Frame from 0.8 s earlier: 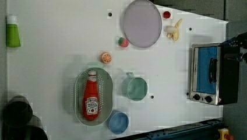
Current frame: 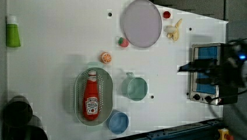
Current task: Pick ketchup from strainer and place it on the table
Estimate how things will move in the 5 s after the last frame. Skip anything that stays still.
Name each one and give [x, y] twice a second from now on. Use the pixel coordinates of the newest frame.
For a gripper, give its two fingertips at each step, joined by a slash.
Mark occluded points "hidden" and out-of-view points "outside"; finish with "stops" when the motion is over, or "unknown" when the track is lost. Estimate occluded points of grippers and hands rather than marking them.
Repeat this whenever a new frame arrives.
red ketchup bottle: [91, 97] [91, 97] [91, 97] [91, 97] [90, 97] [90, 96] [94, 96] [117, 86] [151, 70] [187, 60] [182, 68]
black robot gripper: [178, 70]/[196, 81] [127, 95]/[146, 98] [101, 100]/[118, 102] [86, 102]/[102, 103] [84, 100]/[98, 101] [84, 97]/[96, 98] [88, 98]/[100, 100] [110, 87]/[124, 89] [144, 70]/[158, 74] [182, 60]/[194, 64] [178, 66]/[189, 71]

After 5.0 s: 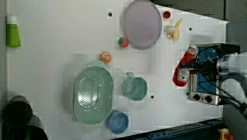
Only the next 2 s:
red ketchup bottle: [184, 67] [167, 70] [163, 68] stops
black robot gripper: [180, 66]/[190, 71] [162, 70]/[173, 74] [161, 71]/[172, 78] [196, 54]/[208, 67] [238, 42]/[246, 55]

